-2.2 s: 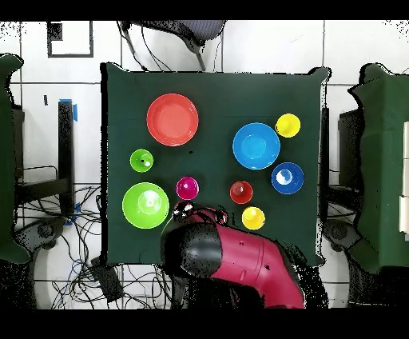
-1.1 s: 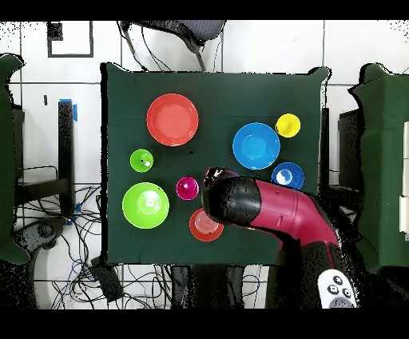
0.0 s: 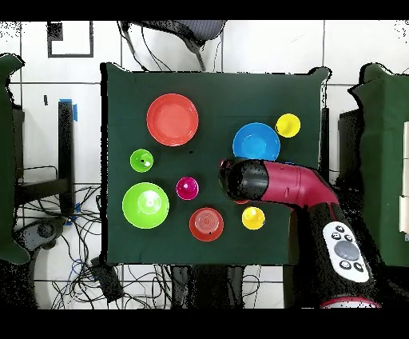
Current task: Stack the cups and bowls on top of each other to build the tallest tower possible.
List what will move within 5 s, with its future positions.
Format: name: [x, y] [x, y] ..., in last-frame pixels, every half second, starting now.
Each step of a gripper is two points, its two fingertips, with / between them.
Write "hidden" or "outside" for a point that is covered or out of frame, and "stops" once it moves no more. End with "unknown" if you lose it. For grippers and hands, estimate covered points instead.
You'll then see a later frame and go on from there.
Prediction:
gripper: [236, 167]/[249, 168] [242, 153]/[255, 154] [236, 139]/[249, 138] [226, 132]/[239, 129] [223, 129]/[236, 127] [223, 129]/[236, 126] [211, 148]/[224, 145] [190, 154]/[202, 149] [161, 170]/[172, 163] [127, 184]/[138, 175] [116, 199]/[126, 189]

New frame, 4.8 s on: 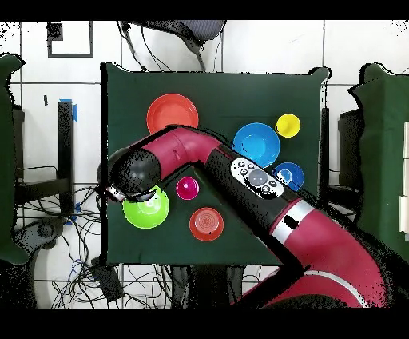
gripper: [118, 191]/[128, 181] [117, 205]/[127, 194] [125, 213]/[134, 202] [133, 211]/[141, 200] [135, 206]/[141, 195] [136, 208]/[142, 197] [144, 210]/[149, 199] [149, 204]/[154, 192] [152, 199]/[157, 188] [154, 200]/[159, 189] [158, 208]/[163, 197]

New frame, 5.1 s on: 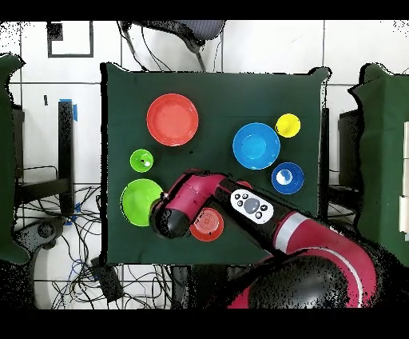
large green bowl: [144, 203] [140, 207] [143, 216] [145, 217] [144, 217] [141, 221] [139, 223] [139, 224] [138, 225] [135, 229] [135, 230]
gripper: [158, 208]/[163, 198] [159, 209]/[164, 198] [162, 206]/[167, 196] [163, 205]/[168, 194] [159, 209]/[164, 198] [153, 216]/[158, 206] [151, 221]/[156, 210] [151, 221]/[156, 211] [151, 222]/[156, 211] [151, 217]/[151, 216] [150, 217]/[150, 216]

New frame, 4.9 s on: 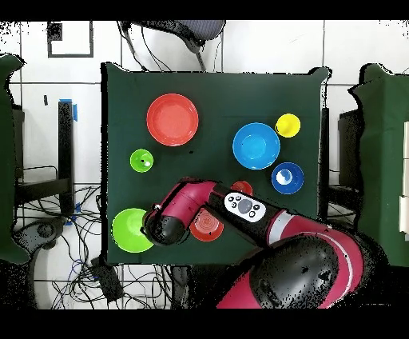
large green bowl: [135, 230] [135, 227] [125, 222] [118, 217] [114, 214] [127, 220] [135, 222] [137, 214] [139, 201] [142, 190] [142, 183]
gripper: [150, 217]/[150, 216] [148, 212]/[148, 211] [136, 205]/[136, 205] [124, 196]/[124, 196] [119, 191]/[119, 191] [131, 194]/[131, 194] [141, 198]/[141, 198] [140, 188]/[140, 188] [144, 174]/[144, 174] [148, 162]/[148, 162] [148, 156]/[148, 156]

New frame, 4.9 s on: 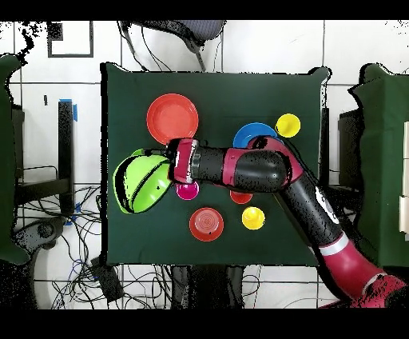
large green bowl: [142, 183] [141, 181] [143, 178] [149, 173] [155, 165] [158, 163] [162, 158] [179, 142] [202, 130] [213, 124] [219, 123]
gripper: [148, 157]/[148, 157] [145, 156]/[145, 156] [148, 157]/[148, 157] [152, 153]/[152, 153] [158, 147]/[158, 147] [160, 147]/[160, 147] [163, 145]/[163, 145] [177, 133]/[177, 133] [206, 120]/[206, 120] [223, 113]/[223, 113] [223, 113]/[223, 113]

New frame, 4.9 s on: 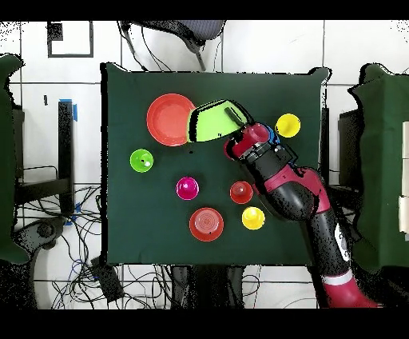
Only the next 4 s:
large green bowl: [217, 122] [224, 125] [238, 130] [233, 133] stops
gripper: [223, 113]/[223, 113] [223, 116]/[223, 116] [239, 123]/[239, 123] [233, 128]/[233, 128] [229, 130]/[229, 130] [229, 130]/[229, 130] [229, 130]/[229, 130] [228, 130]/[228, 130] [232, 131]/[232, 131]

